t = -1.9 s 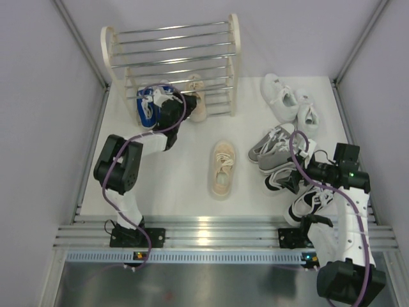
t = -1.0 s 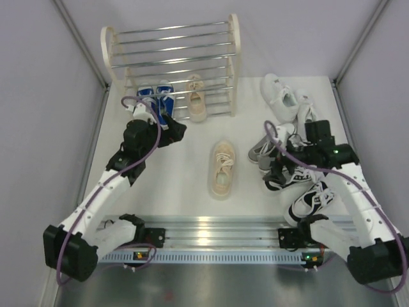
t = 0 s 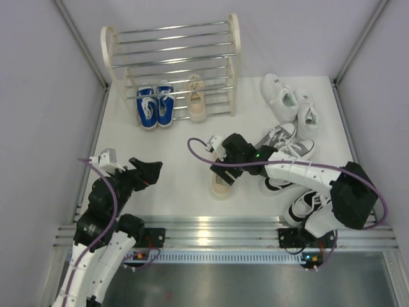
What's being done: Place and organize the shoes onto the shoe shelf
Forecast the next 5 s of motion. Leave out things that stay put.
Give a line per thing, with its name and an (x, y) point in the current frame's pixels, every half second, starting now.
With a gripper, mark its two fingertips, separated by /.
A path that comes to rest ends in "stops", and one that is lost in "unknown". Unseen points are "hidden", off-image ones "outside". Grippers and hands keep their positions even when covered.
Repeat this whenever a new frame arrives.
beige lace-up sneaker: (222, 169) (223, 169) (219, 166) (218, 156) (226, 142) (228, 140) (229, 142) (229, 143) (229, 145) stops
robot's left gripper: (144, 168)/(160, 162) (157, 175)/(171, 169) (174, 180)/(185, 173) (198, 181)/(211, 177) (215, 176)/(229, 170) (227, 164)/(241, 159) (230, 166)/(248, 164) (224, 169)/(244, 168) (226, 165)/(247, 164) (225, 165)/(247, 161) (222, 161)/(243, 156)
robot's right gripper: (223, 178)/(234, 162) (225, 174)/(227, 172) (222, 161)/(222, 161) (223, 145)/(223, 144) (230, 131)/(231, 131) (231, 132)/(232, 132) (231, 132)/(231, 132) (233, 134)/(234, 134) (234, 137)/(234, 137) stops

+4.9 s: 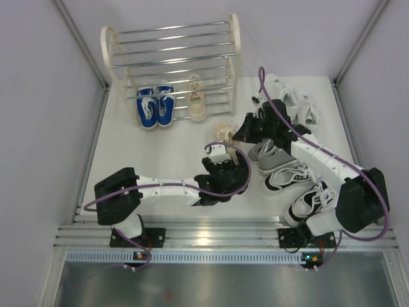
beige lace-up sneaker: (228, 146) (225, 152) (218, 157) (209, 159) (205, 153) (209, 142) (212, 128) (215, 113) (217, 103) (218, 99) (218, 100)
robot's left gripper: (222, 162)/(243, 157) (221, 161)/(239, 156) (210, 165)/(228, 162) (195, 167)/(214, 168) (190, 155)/(209, 158) (202, 142)/(221, 144) (207, 121)/(225, 121) (209, 110)/(227, 109) (210, 105)/(226, 105) (212, 100)/(228, 98) (209, 110)/(225, 109)
robot's right gripper: (234, 137)/(234, 137) (234, 140)/(234, 140) (229, 135)/(237, 135) (233, 137)/(247, 130) (262, 141)/(274, 131) (276, 139)/(289, 130) (281, 138)/(293, 130) (284, 137)/(296, 129) (286, 136)/(298, 128) stops

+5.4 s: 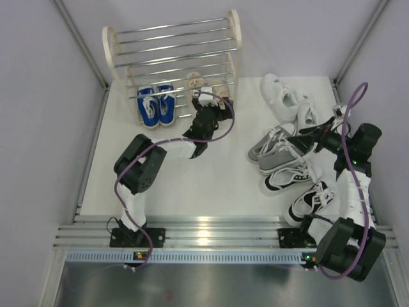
robot's left gripper: (212, 102)/(231, 102) (197, 113)/(218, 113) (150, 147)/(172, 148) (141, 153)/(165, 154) (139, 154)/(162, 154) stops
robot's right gripper: (289, 137)/(300, 130) (264, 148)/(268, 125) (219, 131)/(213, 109) (216, 131)/(212, 111) (215, 133)/(212, 118) (212, 124)/(212, 123) (215, 126)/(213, 121) (217, 131)/(215, 117) (222, 138)/(220, 119) (221, 125)/(221, 124) (221, 110)/(221, 110)

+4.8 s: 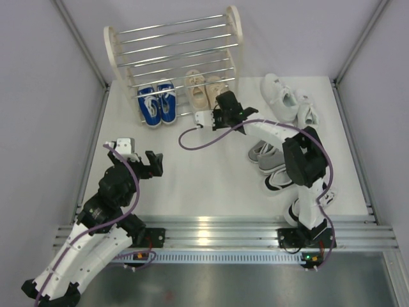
robot's right gripper: (221, 118)/(221, 117) (221, 106)/(221, 102) (223, 130)/(223, 108) (231, 137)/(230, 119) (224, 132)/(226, 115) (221, 131)/(222, 116) (220, 125)/(221, 117) (220, 126)/(222, 114) (222, 123)/(225, 109) (219, 119)/(221, 108) (219, 120)/(220, 113)

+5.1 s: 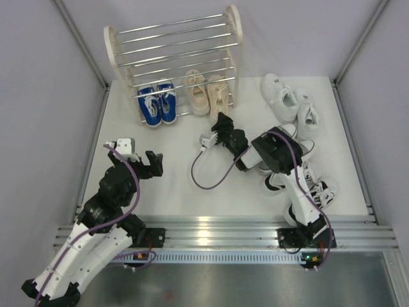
beige lace-up sneaker: (218, 99) (217, 98) (221, 86) (219, 86) (218, 83) (218, 86) (217, 89) stops
robot's right gripper: (219, 120)/(220, 113) (218, 119)/(219, 112) (224, 106)/(224, 100) (223, 104)/(222, 96) (222, 102)/(221, 95) (221, 110)/(220, 103) (220, 108)/(219, 101) (216, 107)/(215, 100) (216, 108)/(214, 101) (217, 111)/(215, 97) (220, 112)/(218, 96)

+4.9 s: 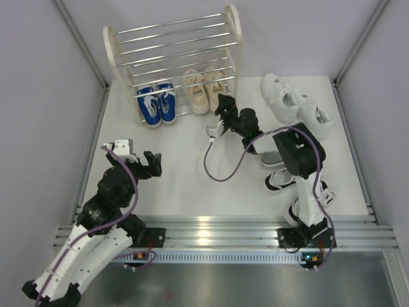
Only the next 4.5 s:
robot's left gripper: (135, 154)/(159, 154) (135, 154)/(159, 154) (139, 155)/(162, 155) (163, 157)/(182, 158) (179, 166)/(196, 165) (183, 170)/(200, 169) (179, 176)/(194, 175) (178, 178)/(194, 177) stops
robot's right gripper: (220, 111)/(218, 96) (225, 118)/(225, 100) (223, 113)/(231, 88) (256, 128)/(271, 115) (276, 139)/(295, 128) (272, 132)/(285, 120) (280, 140)/(292, 131) (283, 145)/(298, 138) (268, 126)/(283, 116) (270, 136)/(279, 124)

